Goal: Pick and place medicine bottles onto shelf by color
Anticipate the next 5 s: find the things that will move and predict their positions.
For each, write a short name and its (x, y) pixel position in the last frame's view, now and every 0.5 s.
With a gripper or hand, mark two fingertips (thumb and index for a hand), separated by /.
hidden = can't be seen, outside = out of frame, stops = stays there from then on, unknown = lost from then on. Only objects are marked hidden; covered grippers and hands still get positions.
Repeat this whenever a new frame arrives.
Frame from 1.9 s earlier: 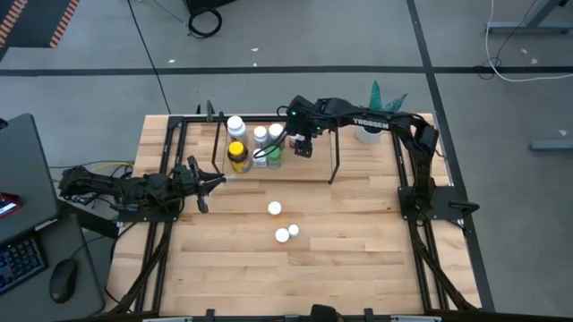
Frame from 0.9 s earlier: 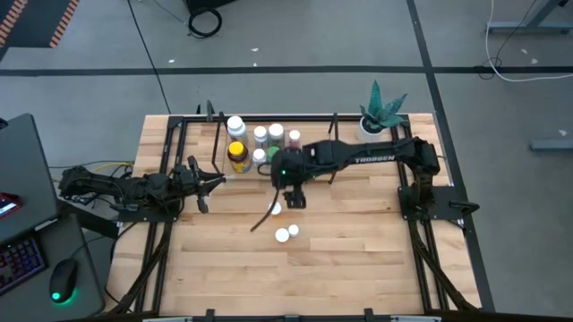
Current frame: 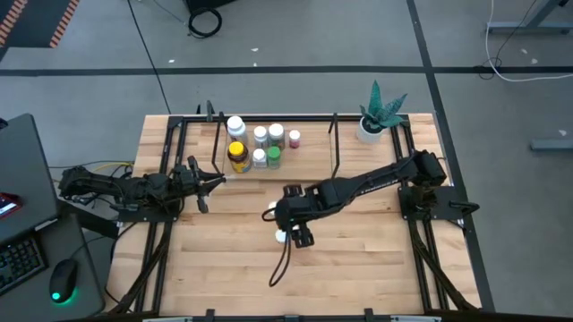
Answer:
robot's right gripper: (289, 233)/(285, 213) (292, 237)/(288, 217) (295, 240)/(291, 221) (294, 234)/(292, 224) (291, 203)/(291, 193) (290, 171)/(291, 162) (291, 164)/(293, 154) (290, 164)/(293, 150) (279, 168)/(281, 153) (267, 197)/(268, 180) (263, 209)/(263, 190)

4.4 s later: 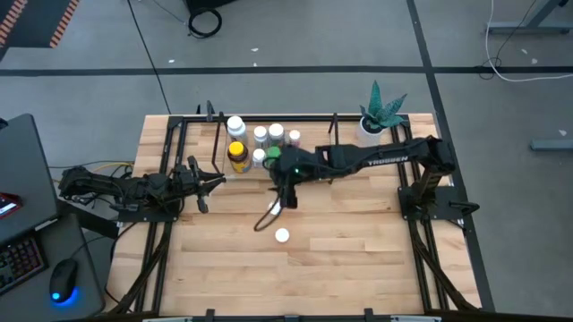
robot's right gripper: (269, 191)/(270, 174) (264, 209)/(264, 191) (253, 200)/(253, 182) (242, 213)/(241, 195) (247, 221)/(245, 204) (261, 221)/(259, 203) (270, 222)/(268, 200) (272, 219)/(271, 201) (273, 213)/(273, 200) (276, 208)/(276, 195) (289, 193)/(289, 179)

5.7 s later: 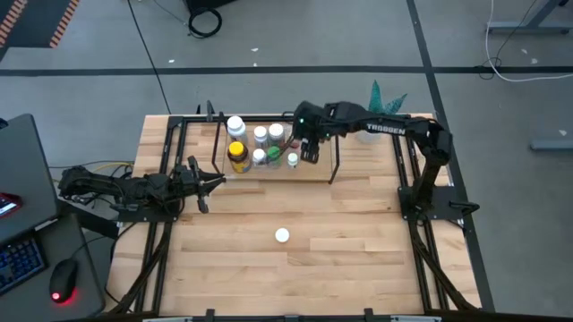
robot's right gripper: (303, 147)/(307, 135) (306, 143)/(311, 132) (303, 142)/(307, 132) (304, 146)/(308, 136) (304, 149)/(311, 134) (295, 146)/(301, 128) (273, 208)/(274, 186) (276, 244)/(273, 222) (278, 253)/(274, 232) (282, 245)/(279, 230) (281, 229)/(279, 217)

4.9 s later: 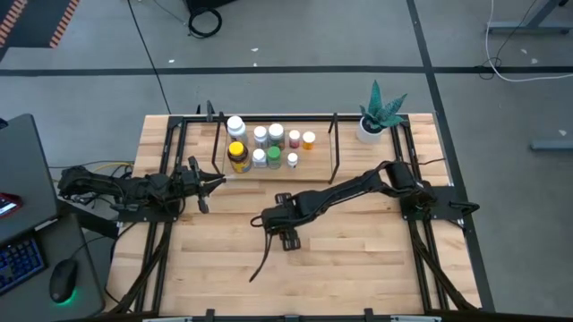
robot's right gripper: (282, 233)/(280, 221) (286, 210)/(285, 197) (298, 185)/(298, 173) (306, 169)/(308, 157) (305, 166)/(309, 155) (304, 166)/(308, 152) (300, 159)/(305, 143) (307, 157)/(312, 139) (328, 181)/(329, 163) (342, 193)/(341, 176) (352, 194)/(349, 177)

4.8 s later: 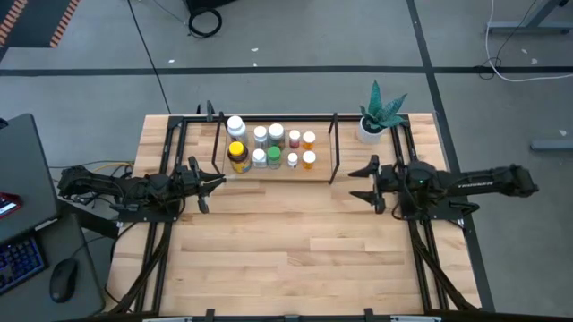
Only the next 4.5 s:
human hand: outside outside outside outside outside outside outside (2, 320)/(12, 314) (35, 293)/(47, 275) (44, 287)/(57, 267)

